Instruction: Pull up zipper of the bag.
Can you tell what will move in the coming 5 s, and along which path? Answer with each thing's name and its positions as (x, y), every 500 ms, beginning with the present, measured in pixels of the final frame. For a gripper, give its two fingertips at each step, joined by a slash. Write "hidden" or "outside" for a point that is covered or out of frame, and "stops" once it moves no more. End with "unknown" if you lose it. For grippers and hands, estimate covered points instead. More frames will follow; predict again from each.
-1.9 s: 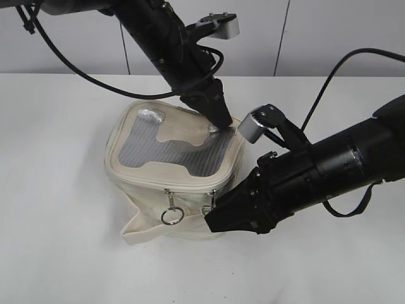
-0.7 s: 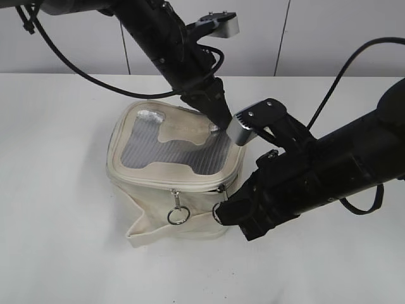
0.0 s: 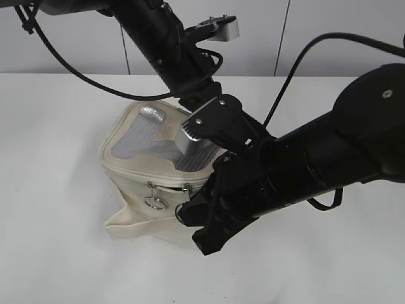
cream zippered bag with mesh lid: (166, 170) (171, 172) (172, 173) (170, 173) (173, 175) (177, 177) (178, 180) (177, 182) (174, 182) (173, 183) (171, 184)
robot's left gripper: (224, 128)/(226, 129) (229, 127)/(231, 128) (228, 128)/(230, 129) (227, 130)/(229, 131) (205, 113)/(211, 119) (192, 109)/(202, 118) (197, 114)/(198, 115) (198, 117)/(200, 118) stops
robot's right gripper: (179, 218)/(180, 218) (206, 228)/(206, 228) (193, 221)/(193, 220) (192, 225)/(192, 225) (207, 221)/(207, 221) (248, 194)/(248, 193) (249, 200)/(250, 200) (239, 215)/(240, 215) (230, 214)/(231, 214) (224, 217)/(224, 217) (196, 226)/(196, 225)

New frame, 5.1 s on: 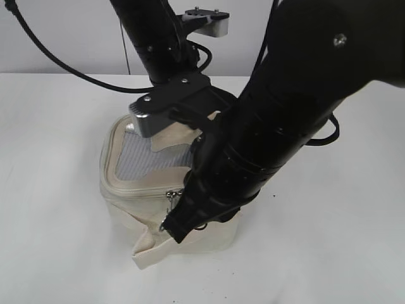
robot's left gripper: (197, 120)/(199, 121) (198, 120)/(200, 121) (193, 93)/(209, 102) (114, 11)/(135, 18) outside/(7, 34) outside outside stops
robot's right gripper: (189, 222)/(190, 221) (178, 231)/(191, 217) (187, 207)/(224, 182) (319, 127)/(360, 118) outside outside outside stops

